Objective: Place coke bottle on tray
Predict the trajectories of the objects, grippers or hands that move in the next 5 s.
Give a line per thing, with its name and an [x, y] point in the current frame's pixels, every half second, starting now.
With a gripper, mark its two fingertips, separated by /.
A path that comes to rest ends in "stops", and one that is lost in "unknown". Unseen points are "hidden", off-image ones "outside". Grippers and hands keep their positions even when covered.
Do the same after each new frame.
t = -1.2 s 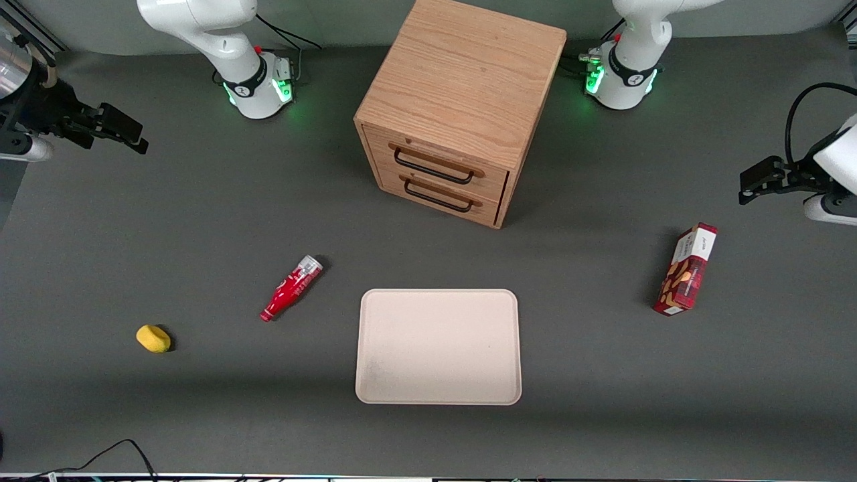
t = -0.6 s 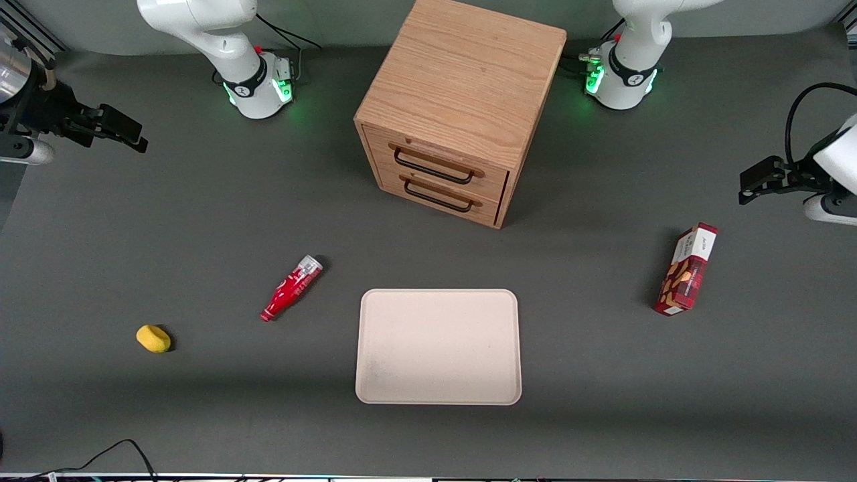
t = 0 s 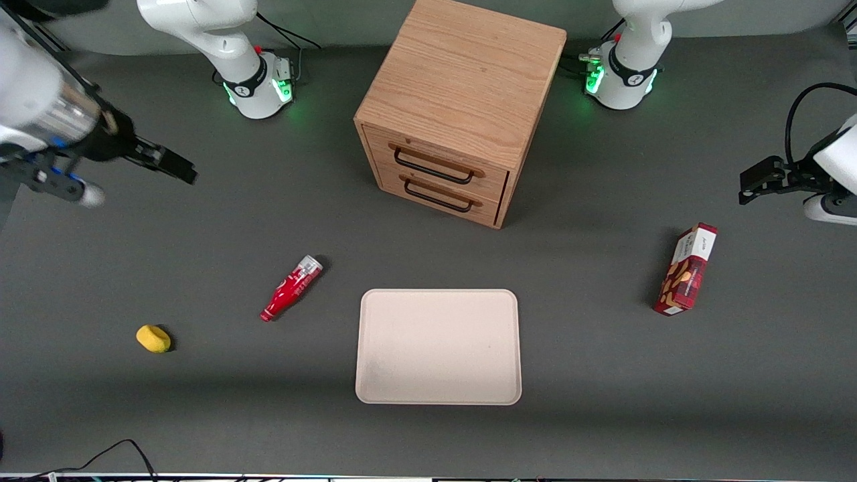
red coke bottle: [292, 287] [292, 287] [292, 287] [292, 287] [292, 287] [287, 285] [265, 284] [263, 285] [334, 312] [366, 326] [374, 330]
gripper: [146, 162]/[192, 179] [225, 238]/[257, 266] [256, 260]/[283, 284] [270, 272]/[295, 296] [278, 274]/[301, 297] [285, 280]/[300, 293] [256, 278]/[275, 289] [251, 282]/[277, 286] [322, 311]/[346, 312] [357, 327]/[378, 327] [364, 333]/[384, 332]

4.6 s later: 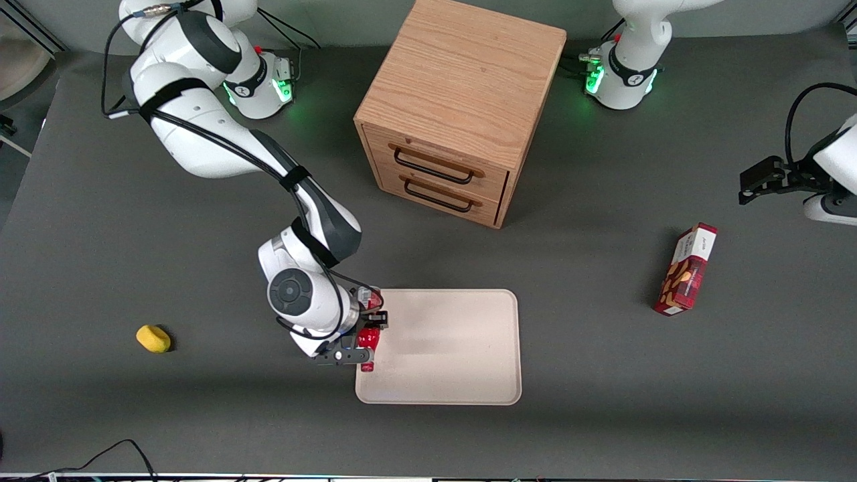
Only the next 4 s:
gripper: [359, 328]/[380, 327] [364, 334]/[385, 333] [358, 335]/[394, 334] [357, 335]/[392, 334] [357, 337]/[392, 335] [348, 341]/[386, 339] [238, 282]/[287, 285] [98, 179]/[151, 191] [97, 161]/[145, 172]

